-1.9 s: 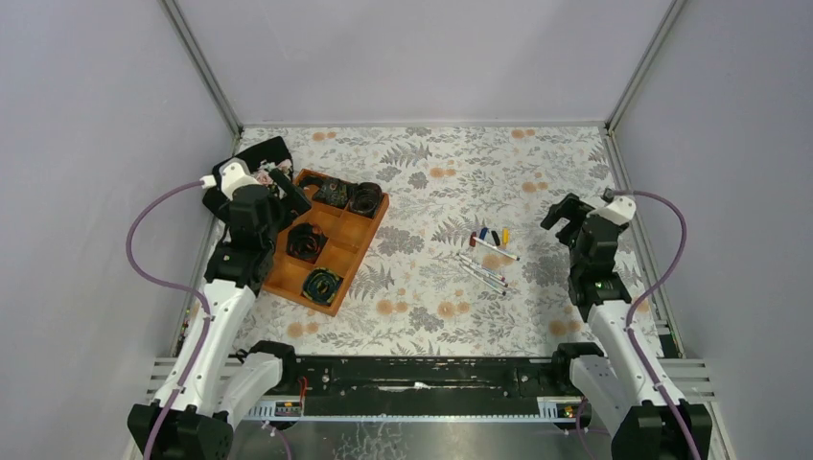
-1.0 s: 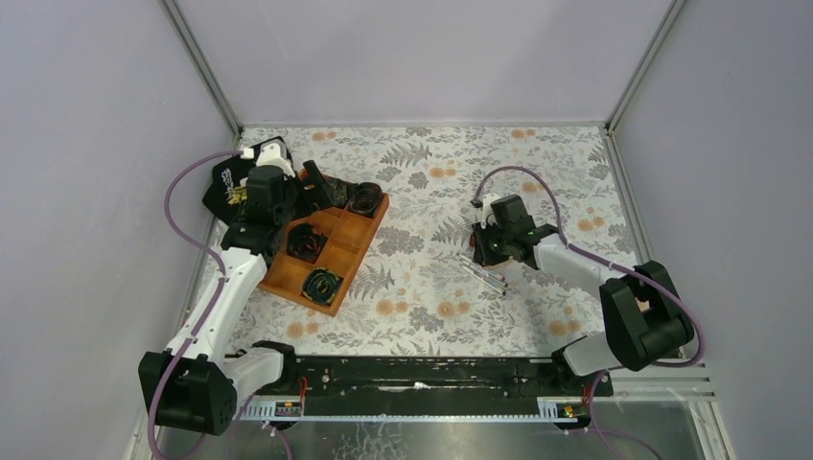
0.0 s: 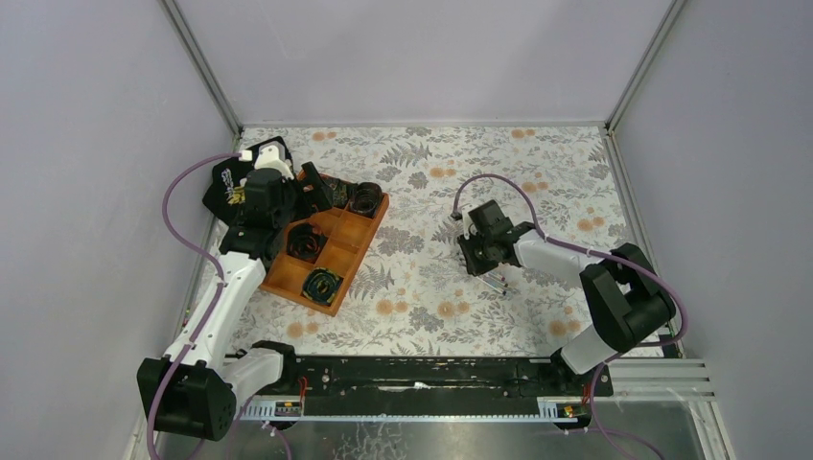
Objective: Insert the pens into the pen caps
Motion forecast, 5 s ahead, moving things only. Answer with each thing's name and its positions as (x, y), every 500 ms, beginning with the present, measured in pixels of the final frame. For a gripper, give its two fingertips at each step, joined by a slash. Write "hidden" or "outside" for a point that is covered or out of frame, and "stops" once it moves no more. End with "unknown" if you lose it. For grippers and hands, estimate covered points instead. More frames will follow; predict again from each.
white pen with blue tip: (483, 278) (480, 285) (468, 282) (456, 278) (444, 273) (437, 273) (414, 253) (385, 231) (361, 216) stops
robot's left gripper: (296, 198)/(330, 187) (296, 199)/(330, 187) (300, 211)/(334, 200) (367, 260)/(394, 254) (414, 293)/(435, 290) (432, 284)/(447, 282) (443, 275)/(444, 275) (382, 216)/(384, 216) (366, 219)/(367, 219) stops
robot's right gripper: (469, 270)/(472, 269) (465, 276)/(471, 273) (461, 275)/(461, 275) (455, 264)/(455, 264) (443, 252)/(443, 252) (438, 253)/(438, 253) (440, 255)/(441, 255) (478, 237)/(489, 238) (478, 236)/(491, 236) (474, 242)/(487, 241) (480, 232)/(486, 232)

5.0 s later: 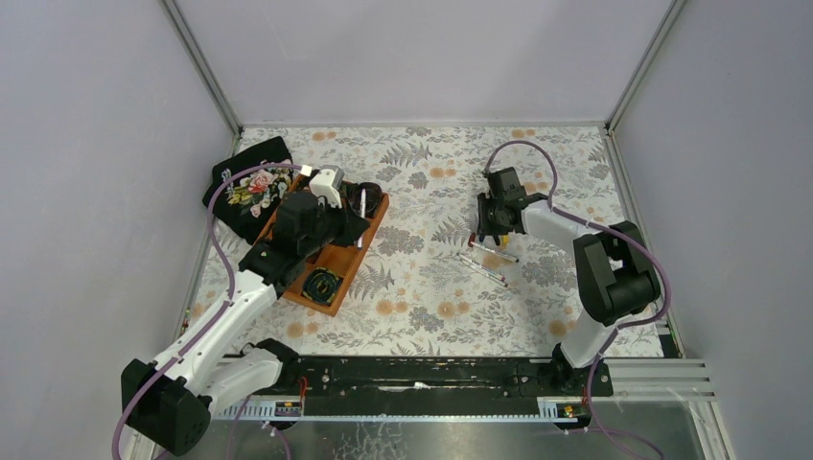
white pen with blue tip: (362, 217) (362, 217) (362, 217) (368, 221) (384, 232) (405, 257) (415, 267) stops
blue pen cap: (483, 235) (484, 234) (484, 234) (474, 216) (454, 221) (432, 228) (425, 225) (427, 222) (428, 223) stops
robot's left gripper: (366, 221)/(368, 221) (366, 221)/(368, 221) (366, 221)/(368, 221) (369, 223)/(370, 223) (390, 232)/(391, 232) (410, 254)/(411, 255) (422, 269)/(423, 270) stops
robot's right gripper: (480, 231)/(486, 231) (482, 230)/(489, 230) (486, 228)/(486, 228) (480, 203)/(480, 203) (455, 212)/(455, 212) (428, 216)/(428, 216) stops

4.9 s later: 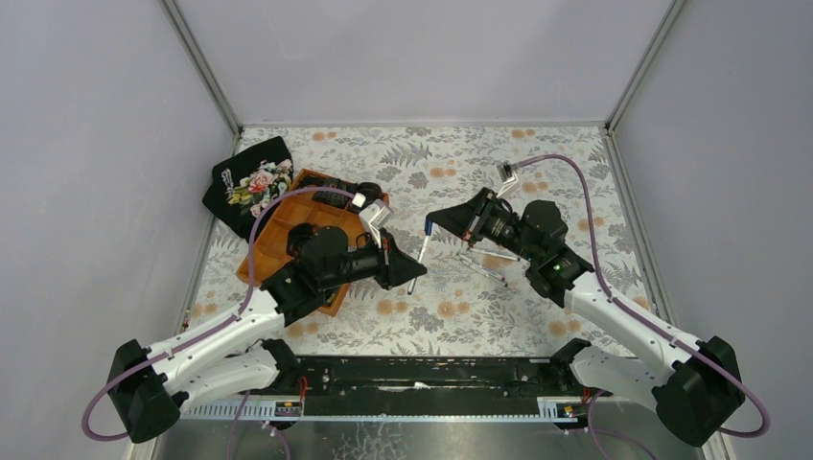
white pen with blue tip: (419, 263) (418, 262) (415, 257) (414, 260) (414, 266) (412, 273) (395, 277) (380, 279) (374, 281) stops
blue pen cap: (428, 227) (423, 229) (417, 223) (417, 229) (418, 237) (418, 245) (400, 250) hidden hidden hidden hidden
robot's left gripper: (425, 265)/(426, 266) (425, 261)/(426, 262) (423, 256)/(424, 257) (424, 259)/(425, 260) (424, 262)/(425, 263) (421, 269)/(422, 270) (400, 258)/(401, 258) (381, 284)/(382, 284) (360, 278)/(387, 278) (355, 258)/(388, 254) (355, 257)/(389, 254)
robot's right gripper: (430, 215)/(430, 215) (424, 222)/(424, 222) (411, 241)/(420, 237) (407, 217)/(410, 215) (410, 225)/(411, 224) (408, 236)/(409, 236) (414, 246)/(433, 241) (469, 247)/(481, 245) (466, 257)/(470, 255) (469, 262)/(473, 260) (470, 264)/(475, 262)

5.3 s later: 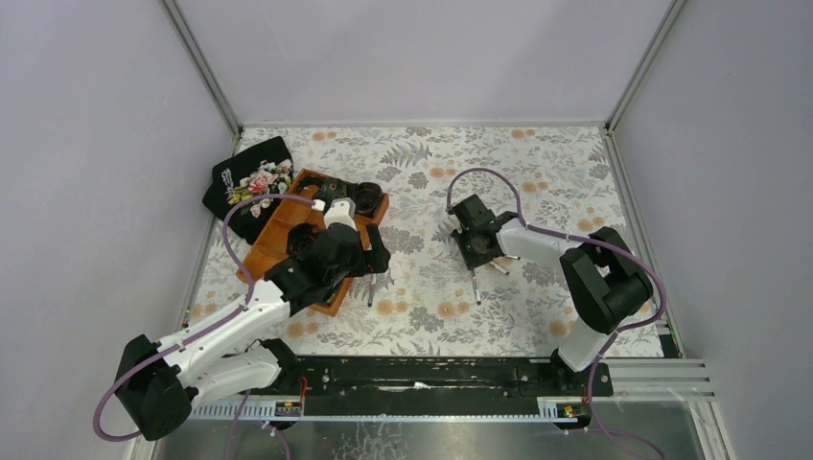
white pen with black tip: (474, 278) (446, 282) (418, 277) (409, 272) (382, 246) (342, 215) (339, 213) (342, 214) (358, 217) (370, 220) (370, 221)
black pen cap: hidden hidden hidden hidden hidden (495, 238) (495, 237) (487, 232) (445, 209) (408, 189) (387, 180)
robot's left gripper: (355, 257)/(389, 253) (376, 275)/(404, 270) (405, 284)/(426, 280) (421, 280)/(423, 280) (381, 237)/(383, 236) (351, 221)/(352, 221) (348, 220)/(349, 220) (350, 221)/(352, 220) (378, 224)/(379, 224) (383, 229)/(384, 230) (383, 229)/(384, 230)
robot's right gripper: (469, 266)/(473, 264) (445, 280)/(445, 280) (413, 251)/(413, 251) (413, 252)/(413, 252) (453, 231)/(465, 232) (477, 228)/(490, 228) (490, 233)/(497, 232) (493, 231)/(493, 231) (467, 196)/(467, 196) (406, 176)/(406, 176) (385, 165)/(385, 165)

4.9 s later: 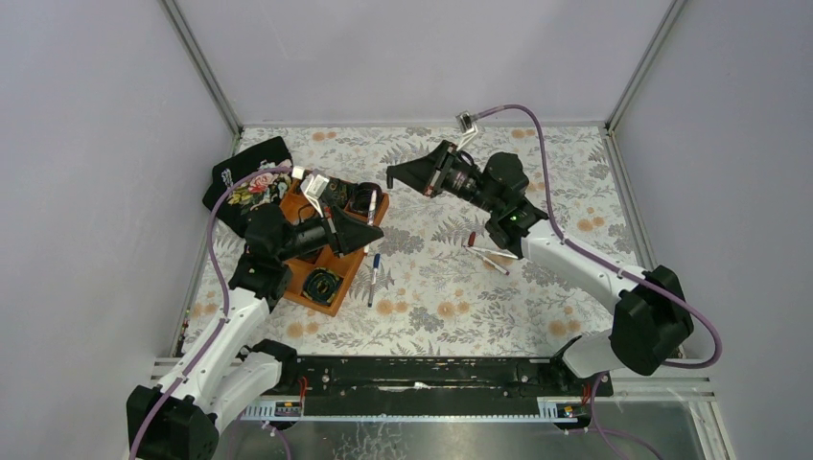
white pen with black tip: (370, 221) (370, 221) (370, 221) (370, 221) (370, 222) (371, 225) (372, 227) (372, 236) (372, 244) (371, 255) (388, 270)
black pen cap: (390, 180) (378, 178) (374, 180) (373, 180) (373, 180) (375, 184) (377, 191) (379, 207) (377, 217) (376, 229) (392, 245)
robot's left gripper: (383, 229)/(384, 230) (383, 230)/(384, 231) (383, 230)/(384, 231) (383, 231)/(384, 232) (383, 232)/(384, 233) (383, 232)/(384, 233) (383, 233)/(384, 234) (385, 240)/(385, 241) (384, 248)/(385, 249) (384, 259)/(384, 260) (396, 278)/(398, 278)
robot's right gripper: (390, 169)/(390, 169) (377, 164)/(377, 164) (373, 167)/(373, 167) (373, 167)/(373, 167) (373, 167)/(373, 167) (373, 170)/(373, 170) (375, 178)/(375, 178) (378, 197)/(378, 197) (376, 209)/(376, 209) (376, 221)/(376, 221) (435, 220)/(455, 218)

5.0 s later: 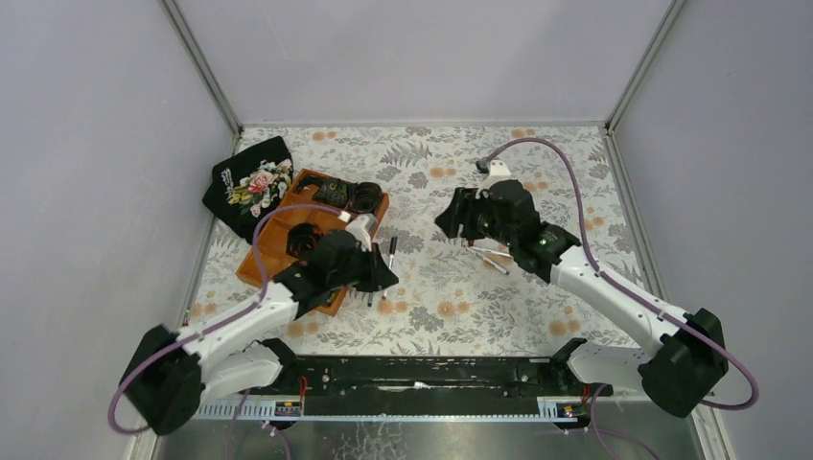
white pen with black tip: (389, 271) (382, 286) stops
white pen with reddish end: (488, 259) (488, 259) (490, 255) (490, 256) (489, 258) (484, 264) (456, 274) (414, 257) (402, 261) (384, 249) (344, 212)
black pen cap: (393, 245) hidden (389, 268) hidden hidden hidden hidden hidden hidden hidden (389, 268)
robot's left gripper: (396, 279)/(398, 279) (383, 292)/(387, 293) (376, 286)/(390, 286) (372, 271)/(395, 271) (371, 272)/(394, 272) (370, 273)/(394, 273) (375, 274)/(397, 273) (398, 276)/(416, 273) (414, 270)/(418, 269) (396, 254)/(397, 253) (358, 220)/(359, 219)
robot's right gripper: (437, 219)/(456, 218) (477, 257)/(488, 256) (480, 259)/(490, 256) (479, 253)/(489, 249) (479, 253)/(483, 252) (476, 260)/(480, 258) (453, 264)/(453, 264) (410, 240)/(410, 240) (403, 249)/(403, 249) (432, 228)/(447, 229) (498, 227)/(512, 229)

